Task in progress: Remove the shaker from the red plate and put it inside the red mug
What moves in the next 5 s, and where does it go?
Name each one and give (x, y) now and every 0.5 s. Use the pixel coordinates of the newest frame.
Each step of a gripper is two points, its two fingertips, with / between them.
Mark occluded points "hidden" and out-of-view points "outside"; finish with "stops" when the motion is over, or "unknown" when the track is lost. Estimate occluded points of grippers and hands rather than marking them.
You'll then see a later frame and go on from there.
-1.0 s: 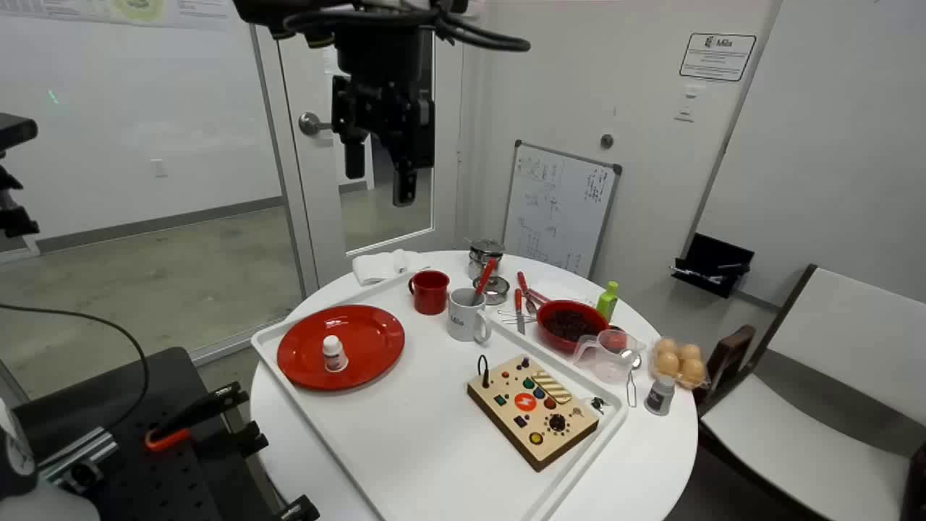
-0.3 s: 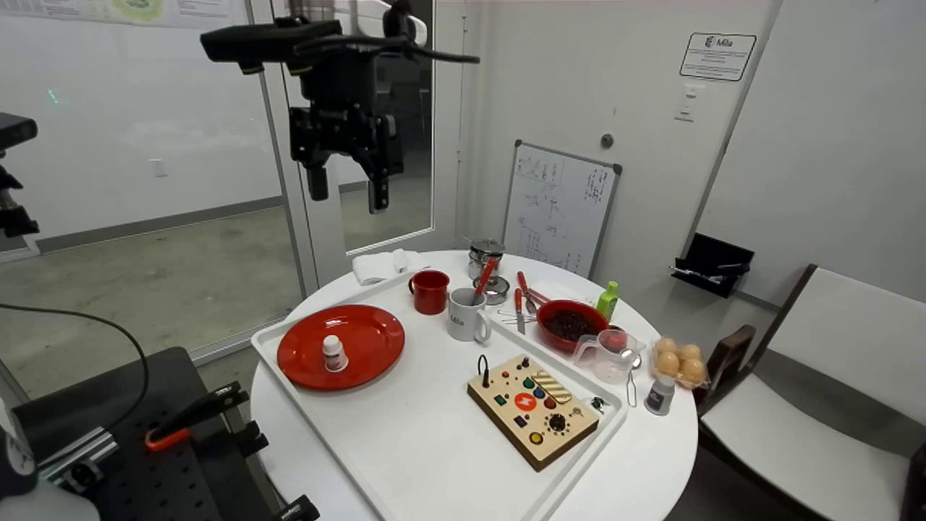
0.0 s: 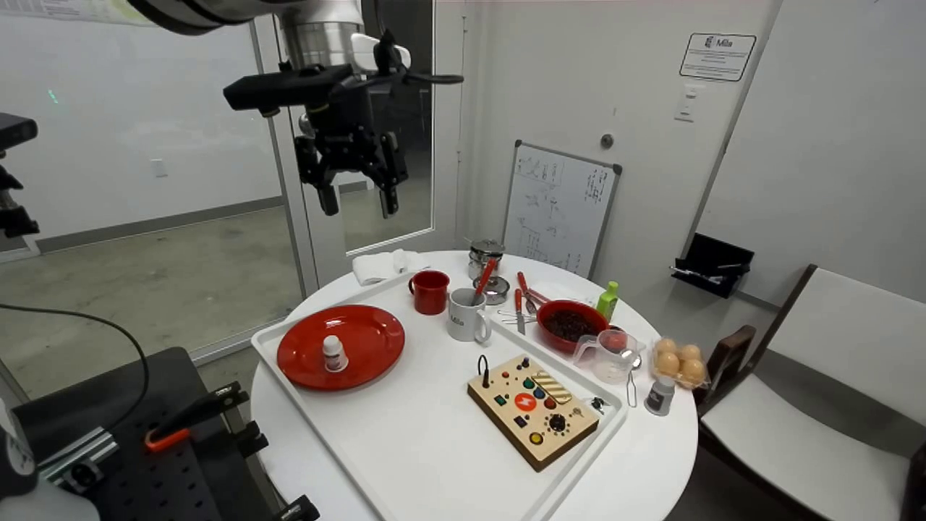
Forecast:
small white shaker: (334, 353) (334, 353) (334, 353) (334, 353) (334, 353) (334, 353) (334, 353) (334, 353) (334, 353) (333, 352) (340, 330)
gripper: (392, 216)/(338, 214) (390, 224)/(337, 222) (374, 214)/(325, 216) (352, 256)/(306, 256) (353, 286)/(308, 284) (354, 296)/(311, 293) (351, 337)/(308, 329) (349, 348)/(307, 340) (347, 352)/(312, 346) (342, 351)/(323, 348) (348, 335)/(330, 332)

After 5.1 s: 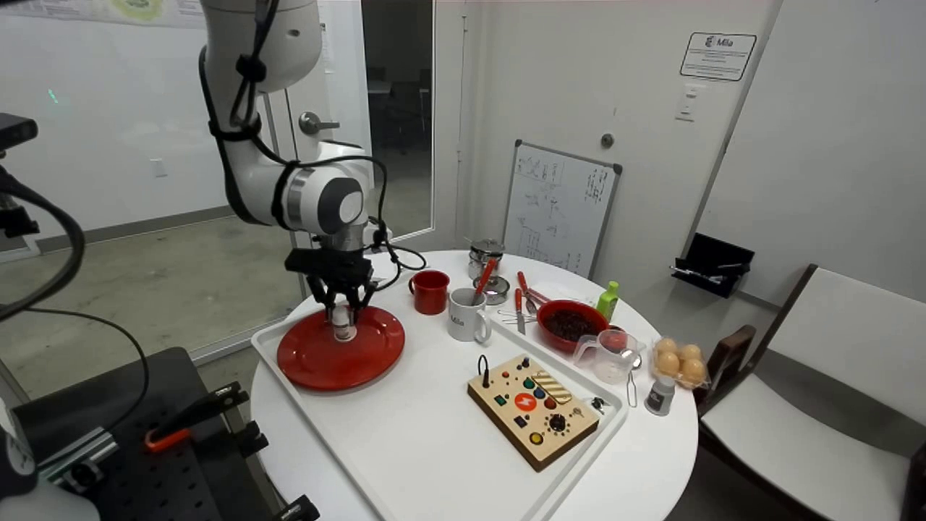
small white shaker: (343, 323) (367, 276) (374, 265) (381, 267) (398, 260) (418, 259) (428, 263) (431, 262) (427, 265) (426, 275) (429, 291)
gripper: (353, 323)/(334, 320) (377, 273)/(359, 272) (385, 265)/(367, 265) (388, 272)/(371, 270) (406, 258)/(390, 256) (428, 261)/(414, 258) (435, 265)/(422, 262) (438, 264)/(425, 260) (434, 265)/(421, 261) (433, 271)/(420, 267) (438, 273)/(411, 262)

